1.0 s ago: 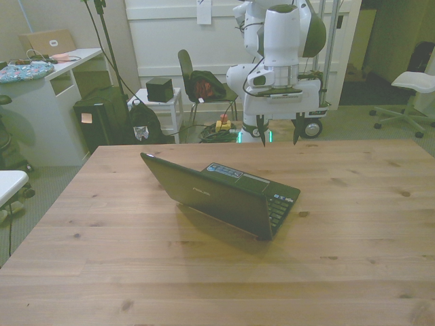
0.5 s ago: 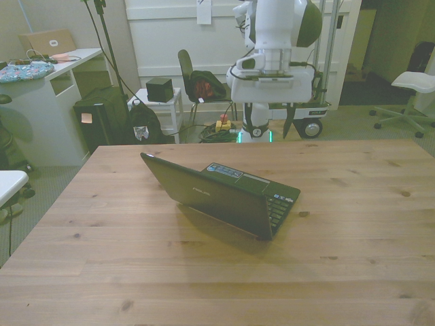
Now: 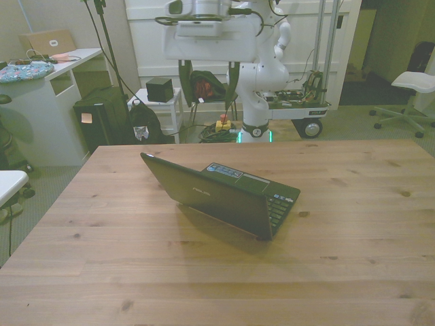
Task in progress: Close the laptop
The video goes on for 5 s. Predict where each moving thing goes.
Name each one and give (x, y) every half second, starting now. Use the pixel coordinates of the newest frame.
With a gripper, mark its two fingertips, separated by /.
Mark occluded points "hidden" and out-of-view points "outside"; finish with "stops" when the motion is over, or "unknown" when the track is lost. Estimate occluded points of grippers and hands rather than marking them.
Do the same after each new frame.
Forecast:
black ASUS laptop: (226, 195) (226, 195) (226, 195) (226, 195) (226, 195) (226, 195) (226, 194) (229, 191) (236, 185) (238, 190) (238, 198)
robot gripper: (190, 107)/(227, 109) (124, 125)/(158, 133) (112, 165)/(145, 175) (141, 193)/(176, 202) (159, 201)/(186, 208) (174, 201)/(186, 205) (196, 196)/(202, 198) (222, 186)/(225, 187) (251, 169)/(254, 170) (253, 166)/(256, 166) (249, 166)/(251, 166)

